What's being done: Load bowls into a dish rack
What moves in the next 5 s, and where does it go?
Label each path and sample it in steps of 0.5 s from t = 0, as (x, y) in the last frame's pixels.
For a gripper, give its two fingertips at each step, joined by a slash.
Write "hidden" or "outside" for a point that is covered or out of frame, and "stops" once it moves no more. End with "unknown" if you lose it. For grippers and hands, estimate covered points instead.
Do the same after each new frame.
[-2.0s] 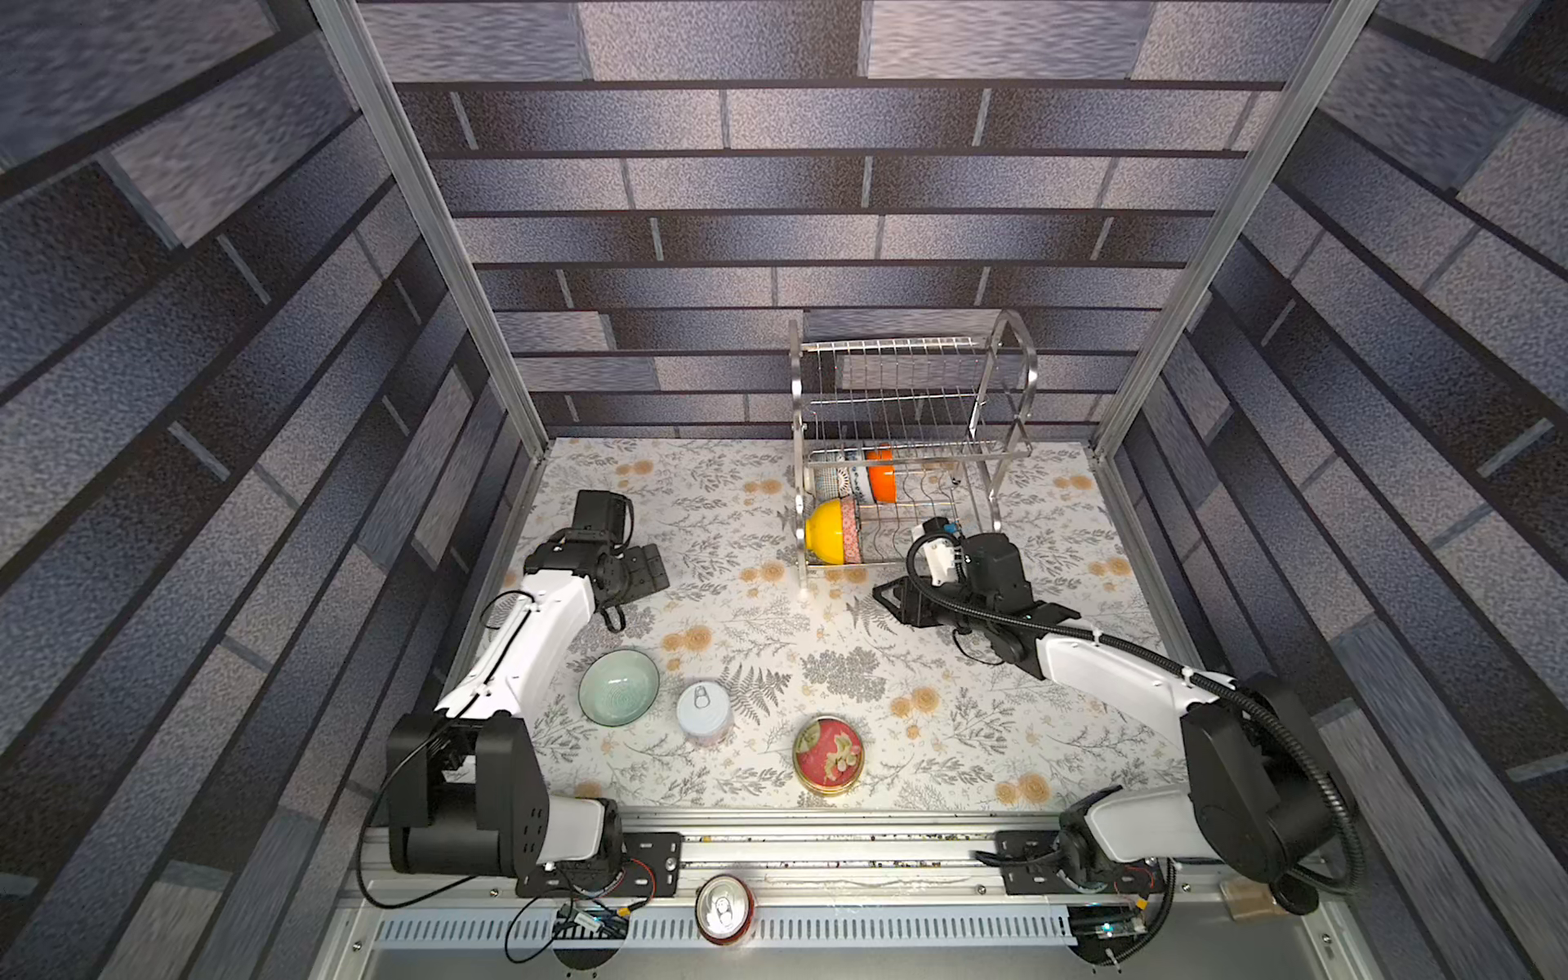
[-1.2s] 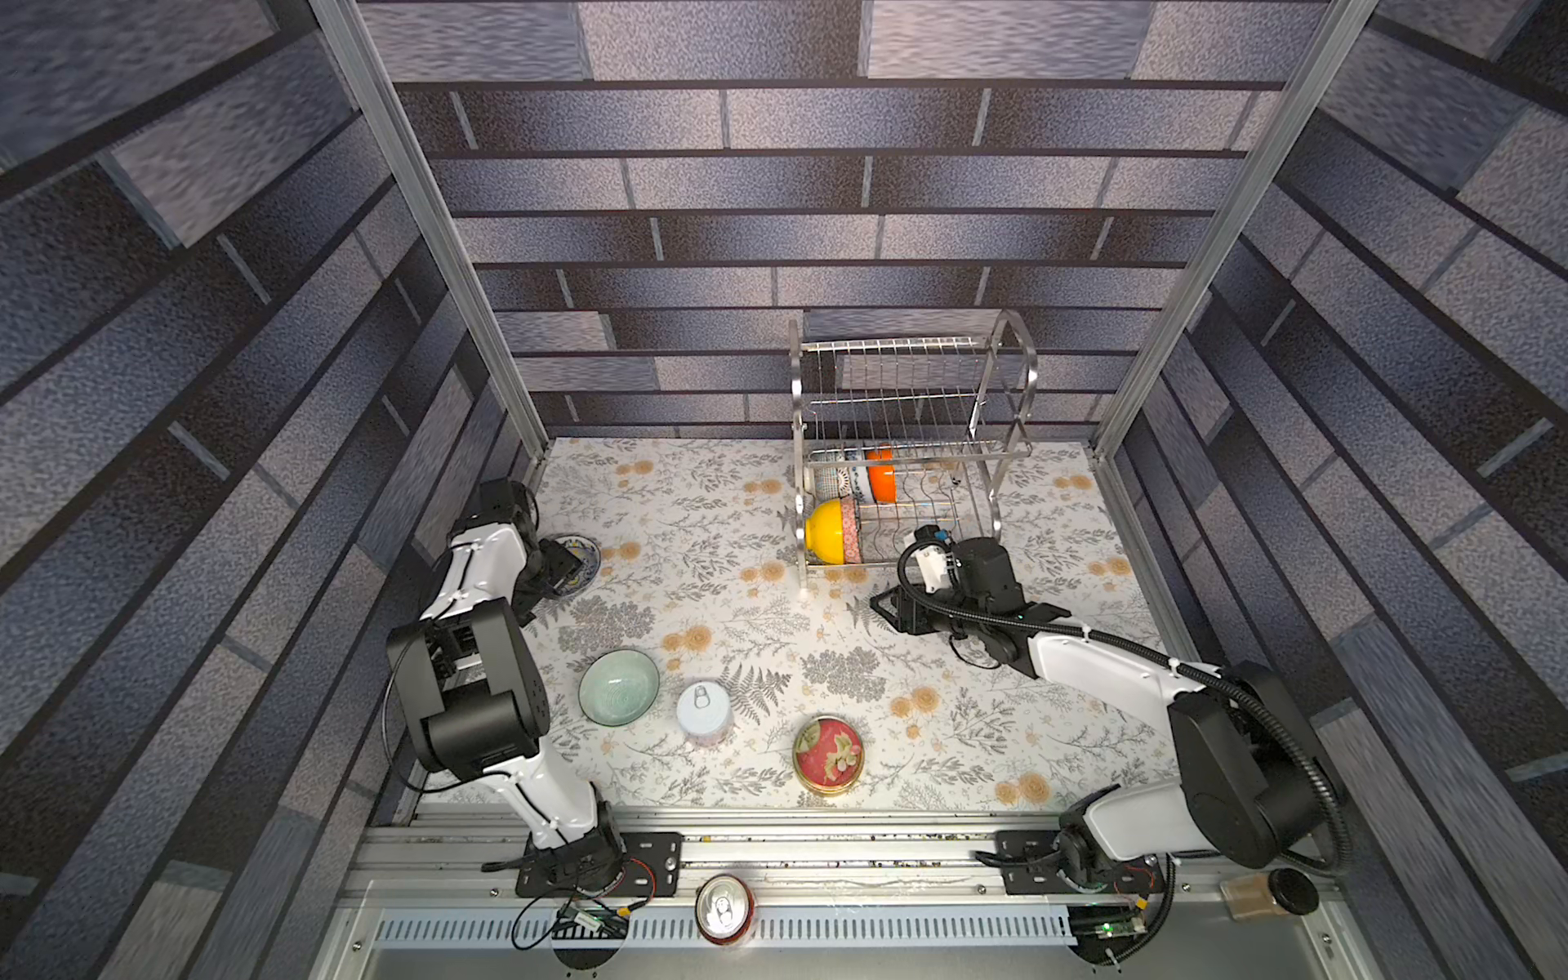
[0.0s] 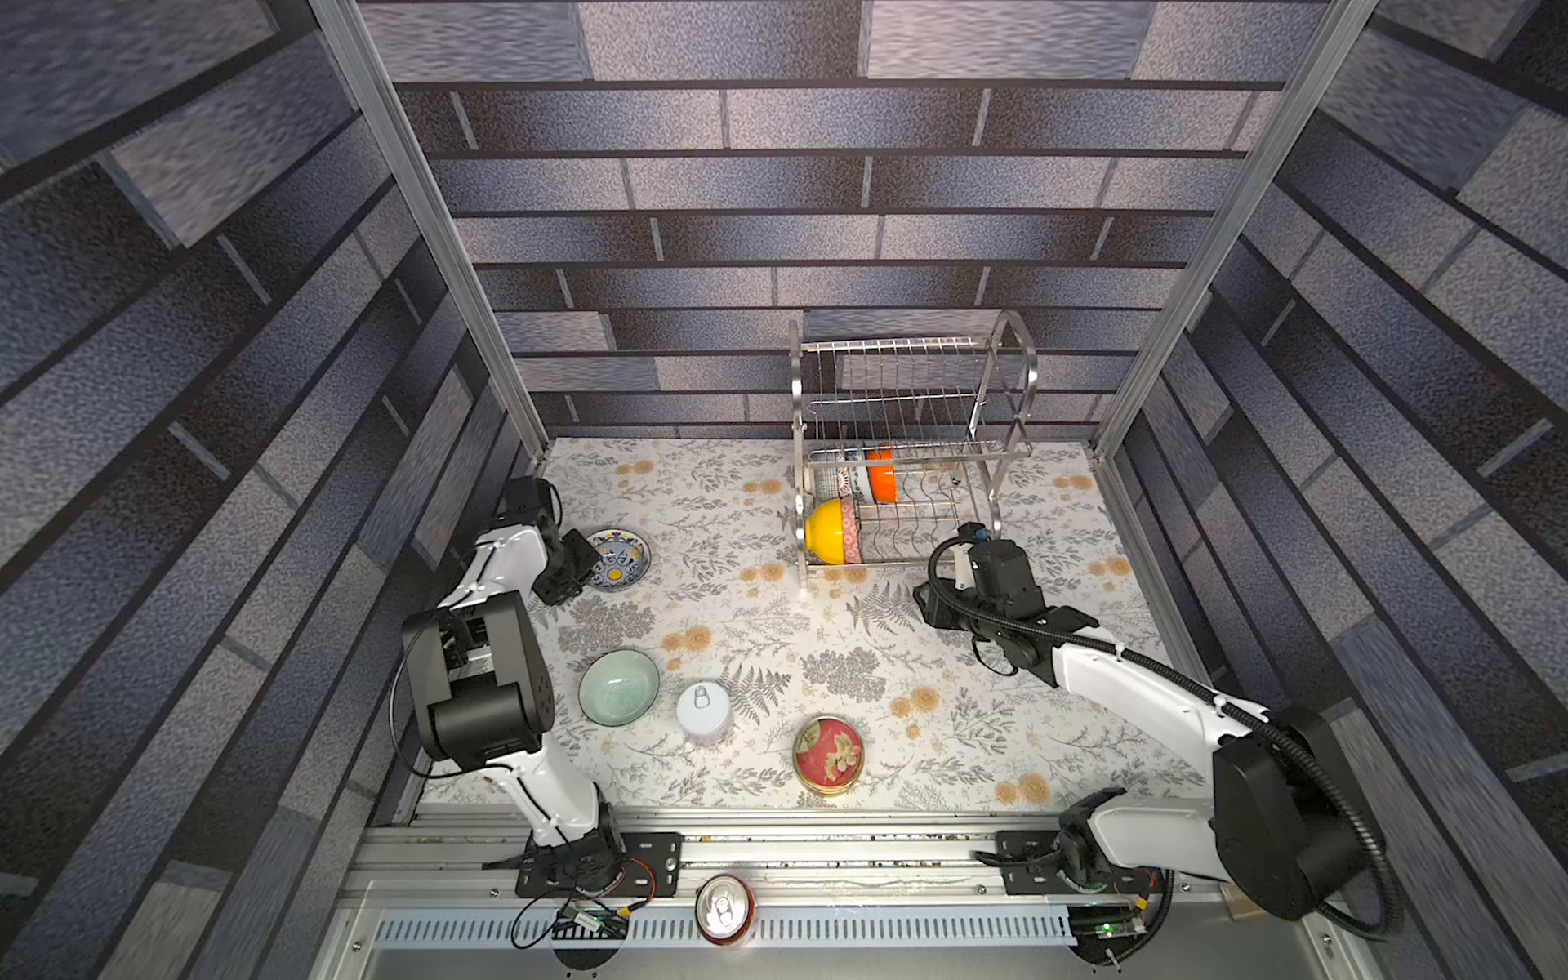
blue and yellow patterned bowl: (615, 559) (715, 588) (803, 627) (838, 642) (838, 642) hidden hidden hidden hidden (902, 590) (905, 561)
robot's left gripper: (585, 580)/(588, 577) (681, 601)/(684, 600) (783, 639)/(787, 638) (793, 635)/(809, 633) (688, 583)/(722, 558) (629, 596)/(661, 551) (625, 608)/(657, 560) (618, 598)/(656, 553) (625, 557)/(681, 532) (663, 558)/(719, 561) (705, 559)/(754, 580)
robot's right gripper: (916, 591)/(937, 593) (939, 583)/(962, 588) (952, 572)/(976, 579) (921, 586)/(944, 584) (835, 622)/(856, 606) (810, 671)/(829, 648) (810, 682)/(821, 665) (815, 677)/(819, 671) (824, 666)/(826, 664) (871, 611)/(873, 609) (905, 560)/(906, 560)

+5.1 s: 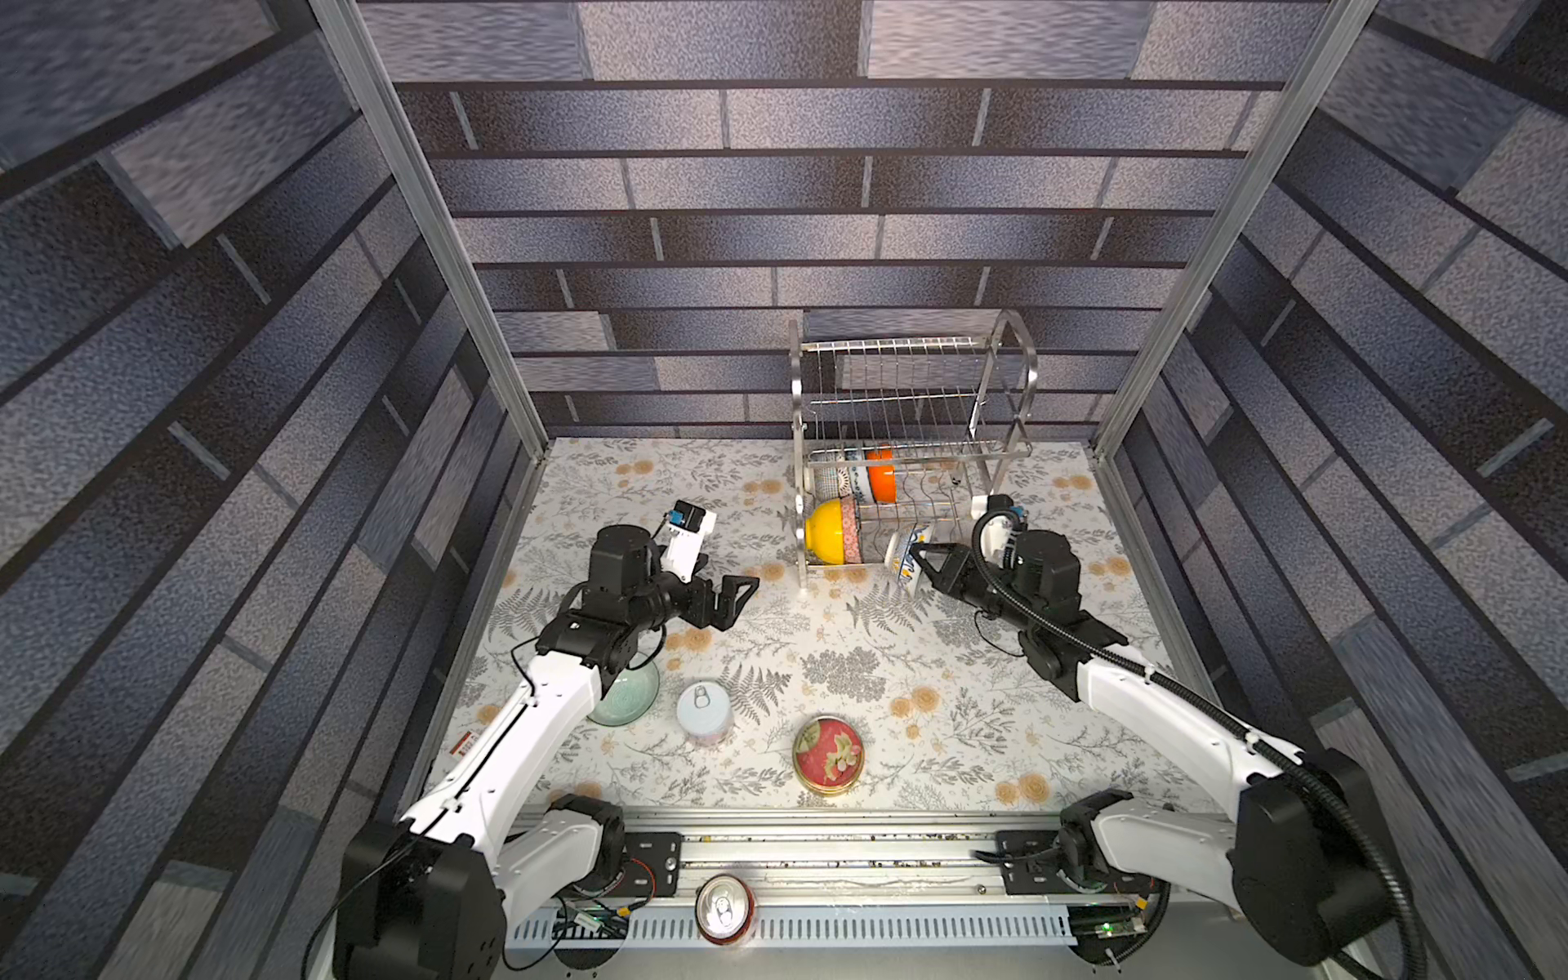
blue and yellow patterned bowl: (906, 554) (897, 529) (890, 520) (881, 519) (872, 522) stops
robot's left gripper: (709, 560)/(757, 583) (724, 563)/(769, 589) (726, 565)/(771, 592) (722, 564)/(767, 590) (720, 564)/(766, 590) (719, 565)/(764, 589) (719, 567)/(764, 591) (716, 567)/(762, 590) (699, 570)/(750, 587) (664, 588)/(723, 585) (638, 641)/(689, 624)
robot's right gripper: (909, 549)/(911, 549) (909, 518)/(910, 519) (910, 509)/(910, 510) (894, 505)/(895, 506) (885, 508)/(885, 509) (883, 511)/(883, 512) (882, 510)/(882, 513) (881, 505)/(882, 510) (887, 515)/(889, 521) (905, 547)/(912, 550) (909, 572)/(918, 574)

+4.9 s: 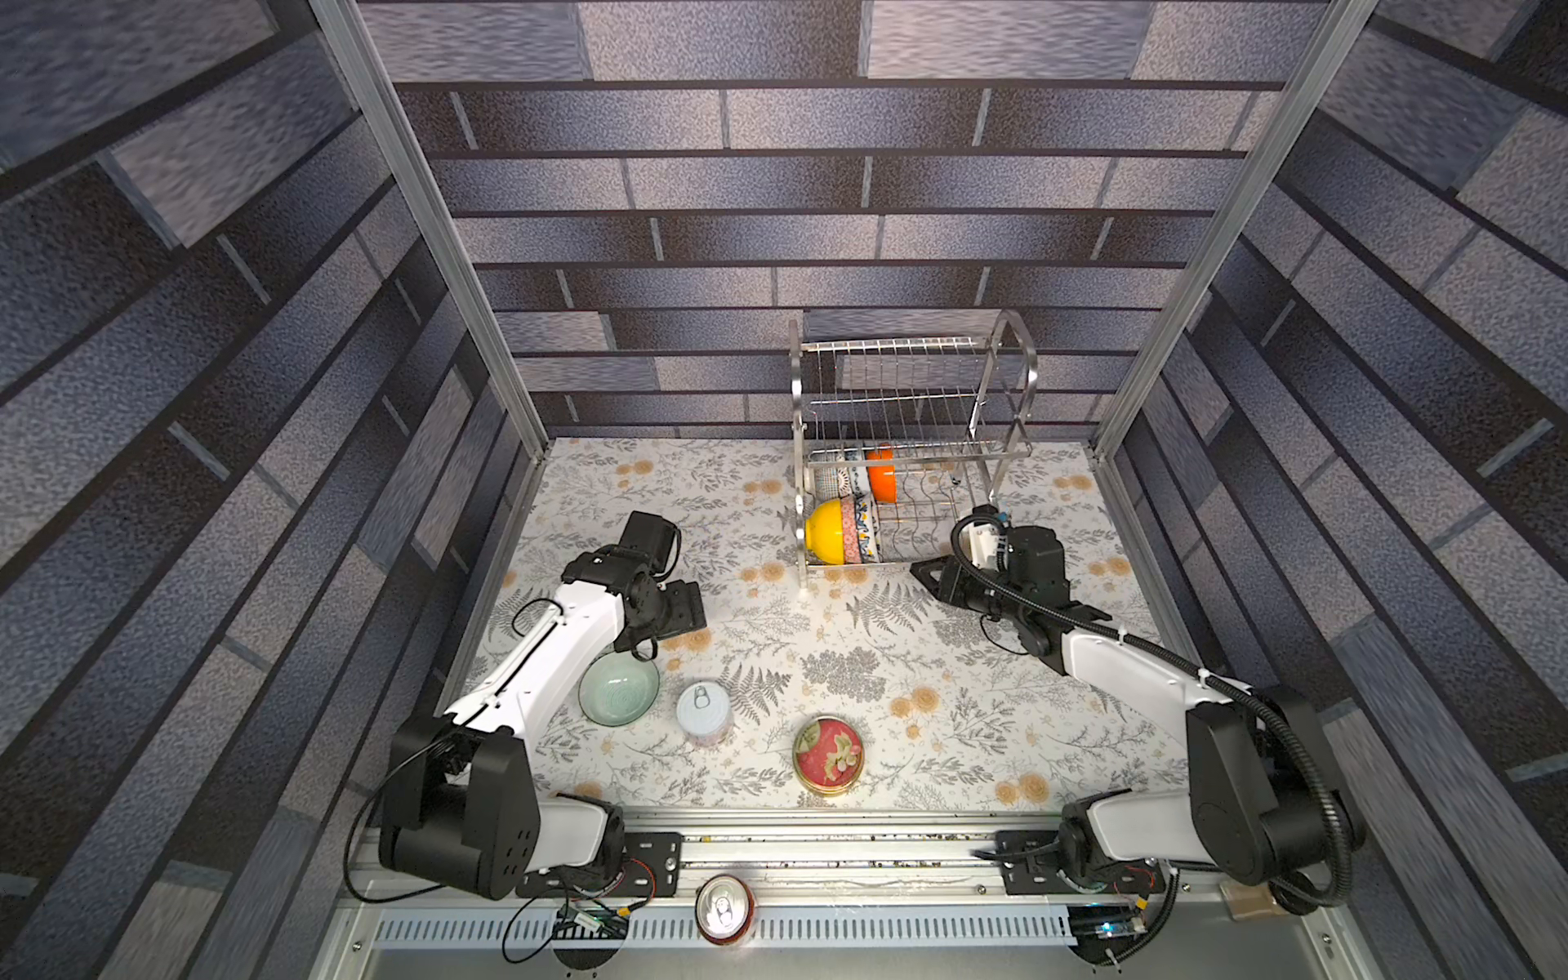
pale green bowl: (620, 686) (620, 686) (617, 684) (618, 664) (683, 612) (766, 622) (822, 622) (835, 622) stops
robot's left gripper: (644, 634)/(697, 619) (636, 665)/(665, 652) (647, 672)/(655, 668) (643, 656)/(648, 654) (720, 611)/(725, 611) (800, 635)/(804, 637) (852, 638)/(858, 643) (863, 633)/(881, 647) (824, 593)/(870, 603) (752, 599)/(807, 585) (682, 580)/(732, 550)
robot's right gripper: (910, 568)/(919, 570) (906, 575)/(915, 577) (908, 575)/(916, 576) (913, 578)/(921, 579) (954, 582)/(963, 586) (1020, 580)/(1032, 588) (1057, 589)/(1070, 601) (1073, 575)/(1087, 588) (1066, 571)/(1080, 584) (973, 594)/(988, 602) (845, 605)/(861, 602)

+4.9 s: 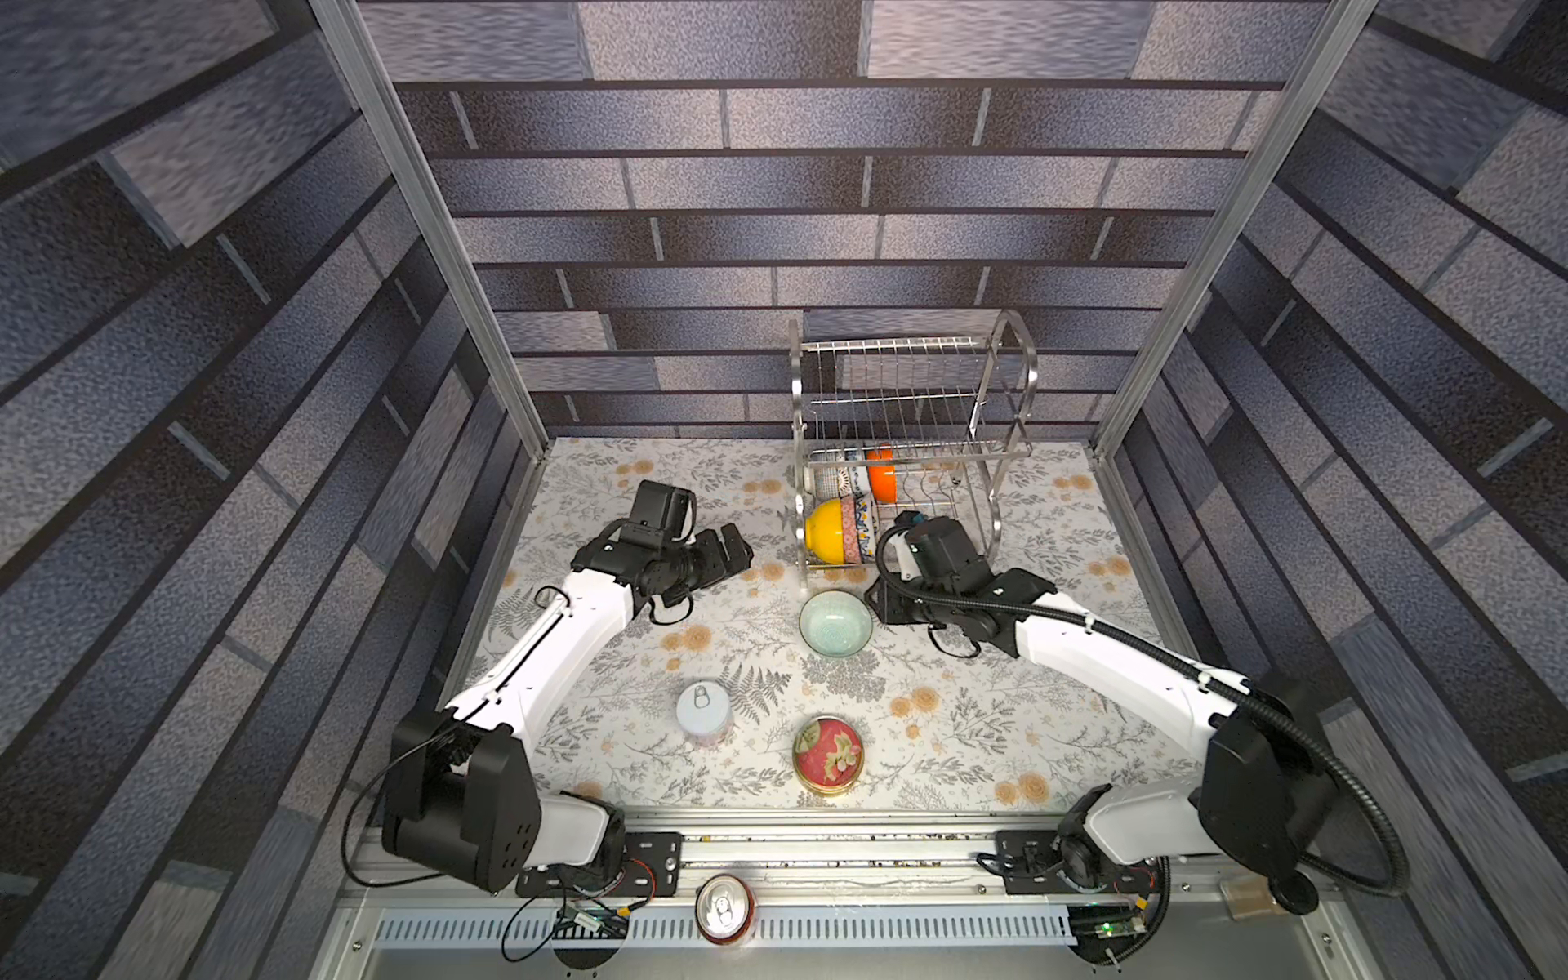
pale green bowl: (835, 622) hidden hidden hidden hidden hidden hidden (938, 554) (926, 543) (919, 532) (901, 521)
robot's left gripper: (698, 579)/(750, 553) (642, 604)/(688, 564) (642, 606)/(689, 566) (644, 608)/(690, 568) (651, 611)/(701, 575) (663, 596)/(719, 572) (694, 571)/(753, 567) (741, 568)/(797, 586) (756, 561)/(809, 584) stops
robot's right gripper: (866, 598)/(881, 597) (804, 635)/(819, 625) (805, 653)/(816, 640) (811, 652)/(818, 643) (813, 650)/(815, 647) (823, 654)/(825, 651) (856, 625)/(858, 623) (903, 572)/(905, 572) (919, 529)/(921, 530) (920, 516)/(921, 518) (907, 501)/(907, 502)

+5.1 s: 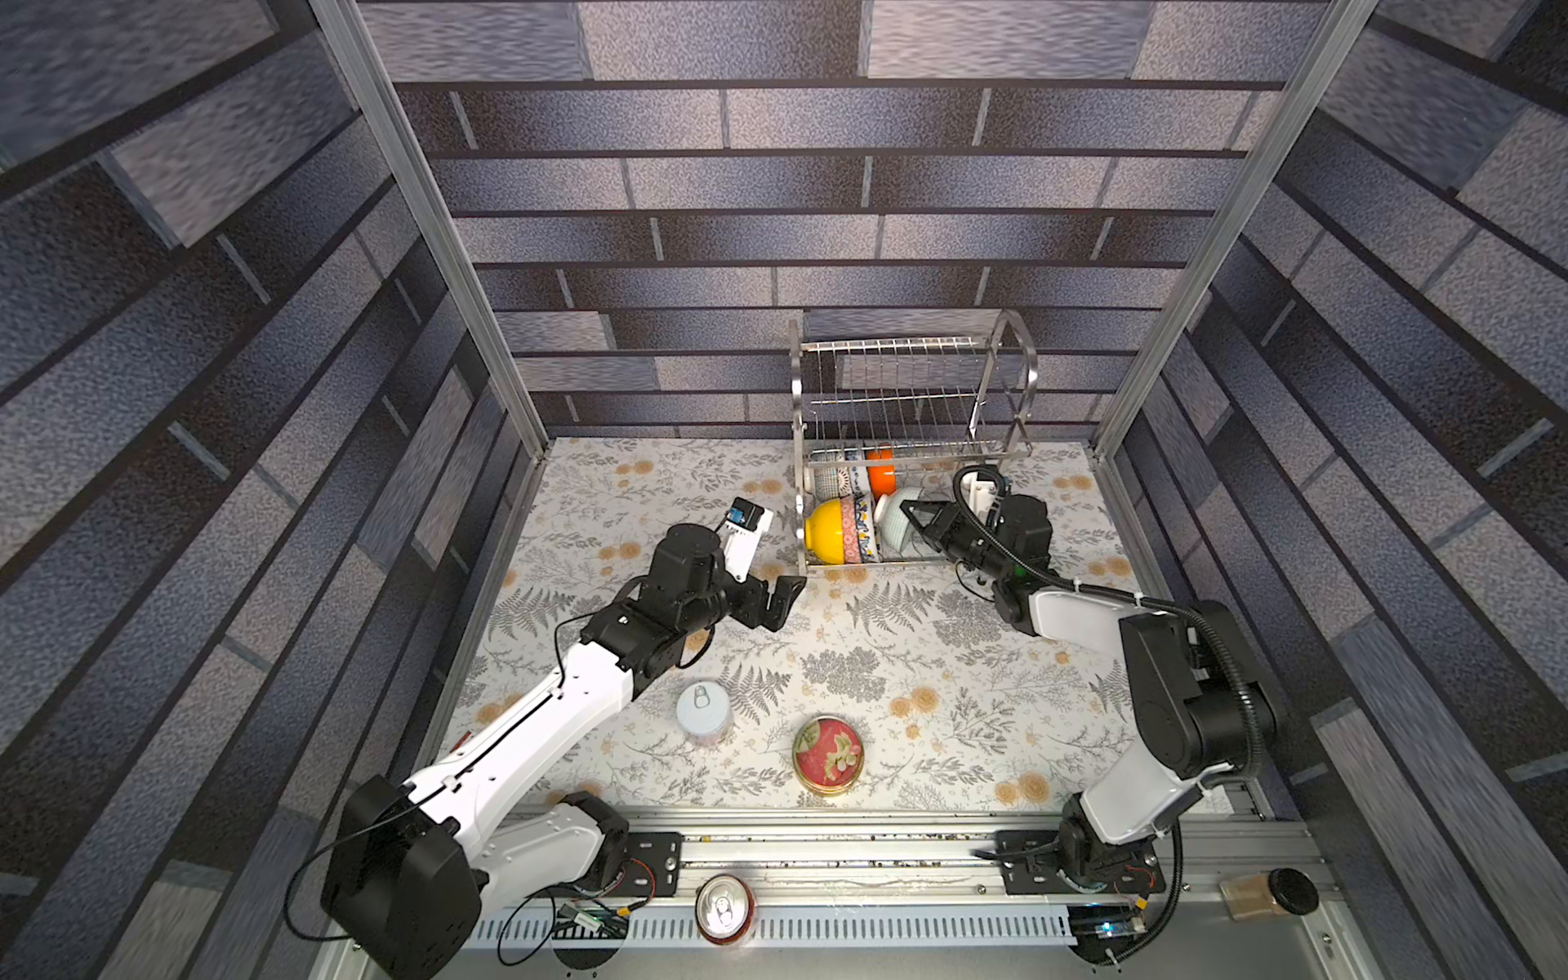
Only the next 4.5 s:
robot's left gripper: (750, 554)/(804, 582) (750, 555)/(803, 582) (749, 556)/(803, 583) (705, 547)/(763, 566) (617, 563)/(682, 558) (593, 590)/(657, 580) (563, 599)/(624, 579) (573, 596)/(630, 578) (580, 579)/(636, 565) (591, 576)/(648, 566)
robot's right gripper: (905, 503)/(906, 504) (891, 512)/(892, 513) (891, 513)/(892, 514) (891, 513)/(894, 519) (898, 514)/(913, 525) (924, 550)/(971, 547) (1004, 586)/(1068, 591) (1013, 588)/(1074, 598) (1011, 579)/(1068, 589) (1005, 572)/(1063, 579)

